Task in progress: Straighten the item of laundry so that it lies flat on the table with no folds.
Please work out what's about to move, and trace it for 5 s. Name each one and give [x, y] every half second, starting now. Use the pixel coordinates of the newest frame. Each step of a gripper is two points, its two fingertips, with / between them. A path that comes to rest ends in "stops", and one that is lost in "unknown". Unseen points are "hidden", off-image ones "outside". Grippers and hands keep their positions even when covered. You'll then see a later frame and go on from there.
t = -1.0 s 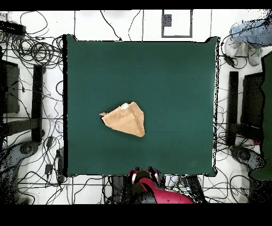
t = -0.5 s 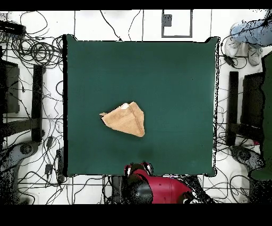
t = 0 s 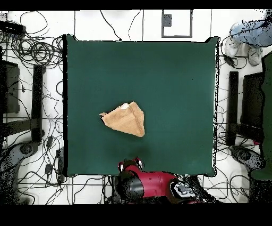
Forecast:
red robot arm's black two-finger gripper: [125, 159]/[137, 157] [122, 159]/[135, 157] [122, 168]/[135, 166] [124, 170]/[137, 169] [126, 168]/[138, 167] [127, 165]/[140, 165] [129, 157]/[141, 158] [130, 144]/[143, 146] [128, 147]/[141, 148] [123, 149]/[136, 149] [121, 150]/[134, 149]

